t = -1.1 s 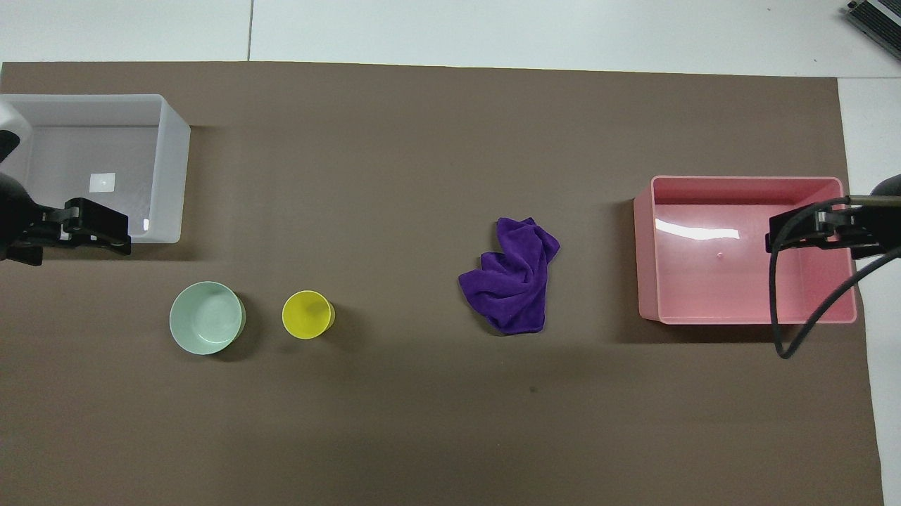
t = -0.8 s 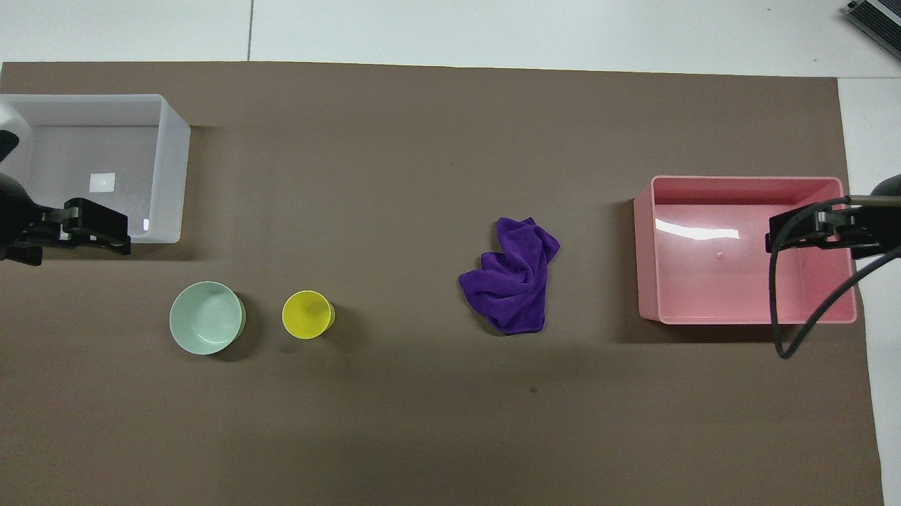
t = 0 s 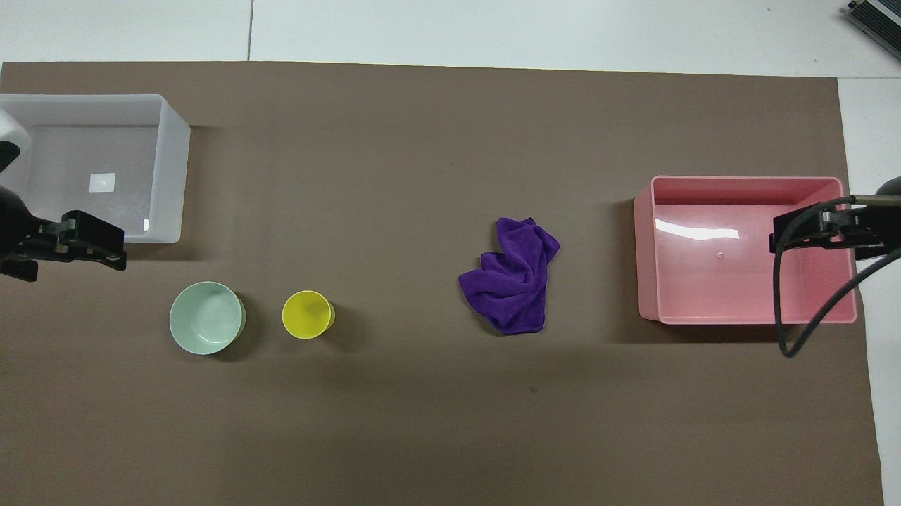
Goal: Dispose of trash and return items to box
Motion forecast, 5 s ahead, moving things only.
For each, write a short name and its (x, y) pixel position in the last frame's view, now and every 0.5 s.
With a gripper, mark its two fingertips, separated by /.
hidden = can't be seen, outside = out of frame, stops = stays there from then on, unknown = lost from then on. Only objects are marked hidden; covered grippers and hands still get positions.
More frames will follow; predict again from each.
pale green bowl: (207, 318) (207, 318) (207, 318) (207, 318) (204, 316) (172, 286) (91, 205) (81, 173) (109, 178) stops
purple cloth: (511, 277) (511, 277) (511, 277) (511, 277) (511, 277) (511, 277) (511, 277) (509, 277) (511, 271) (546, 262) (636, 253)
robot's left gripper: (116, 260)/(33, 271) (127, 278)/(52, 292) (184, 299)/(128, 310) (206, 315)/(157, 321) (190, 321)/(183, 322) (155, 303)/(153, 303) (44, 209)/(42, 210) (50, 171)/(48, 171) (87, 187)/(82, 188) (70, 150)/(30, 157) (88, 179)/(28, 186)
robot's right gripper: (858, 250)/(776, 244) (857, 250)/(775, 244) (846, 241)/(766, 236) (757, 217)/(688, 217) (647, 216)/(589, 224) (576, 232)/(525, 245) (546, 259)/(499, 275) (534, 270)/(491, 286) (520, 267)/(510, 272) (555, 256)/(551, 257) (649, 245)/(644, 246)

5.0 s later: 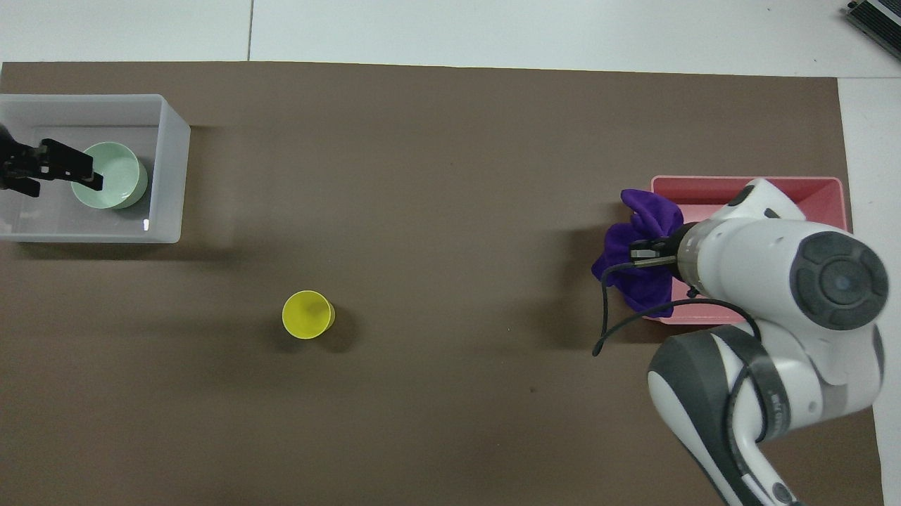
yellow cup: (308, 315) (308, 315) (308, 315) (299, 299) (246, 253) (96, 168) (75, 156) (103, 173) (104, 181) stops
purple cloth: (641, 253) (703, 255) (715, 267) (704, 269) (695, 266) stops
robot's left gripper: (94, 182)/(35, 188) (257, 262)/(204, 266) (307, 318)/(260, 318) (296, 314)/(293, 315) (239, 258)/(237, 258) (67, 174)/(65, 175) (55, 165)/(54, 165) (85, 183)/(83, 183) (95, 183)/(63, 190) (76, 173)/(14, 181) (84, 196)/(5, 199)
robot's right gripper: (656, 245)/(651, 245) (734, 242)/(729, 241) (743, 255)/(738, 254) (765, 258)/(721, 252) (812, 236)/(741, 225) (855, 244)/(773, 231) (849, 244)/(767, 231) (832, 251)/(753, 242) (822, 255)/(743, 248) stops

